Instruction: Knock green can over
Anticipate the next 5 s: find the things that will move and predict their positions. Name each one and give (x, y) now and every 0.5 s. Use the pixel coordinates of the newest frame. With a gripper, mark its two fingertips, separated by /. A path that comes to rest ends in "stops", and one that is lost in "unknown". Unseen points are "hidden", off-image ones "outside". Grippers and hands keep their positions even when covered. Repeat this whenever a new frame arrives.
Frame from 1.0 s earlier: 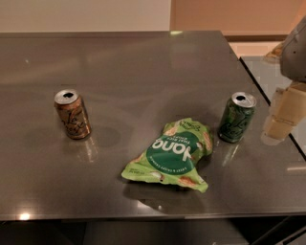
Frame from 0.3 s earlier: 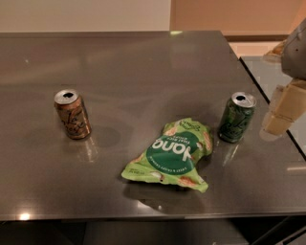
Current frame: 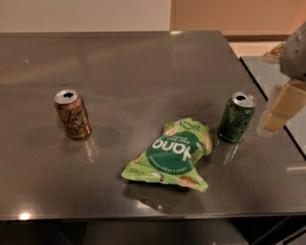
green soda can: (237, 118) (237, 118) (237, 118) (237, 118) (236, 118) (236, 119) (235, 118) (236, 110) (234, 103) (229, 102) (225, 100)
robot gripper: (262, 134)/(262, 58) (255, 135)/(254, 66) (250, 140)/(247, 76) (248, 143)/(245, 81) (243, 138)/(241, 88) (235, 131)/(236, 96) (230, 126)/(232, 99) (229, 117)/(230, 92) (227, 111)/(229, 88) (222, 110)/(223, 86) (218, 109)/(218, 83)

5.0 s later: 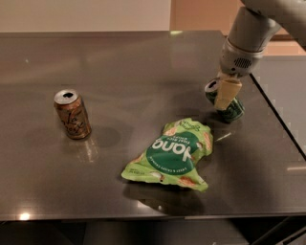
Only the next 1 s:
green soda can: (225, 100) (213, 102) (201, 105)
robot gripper: (218, 109)/(218, 83) (218, 115)/(214, 78) (218, 122)/(210, 73)

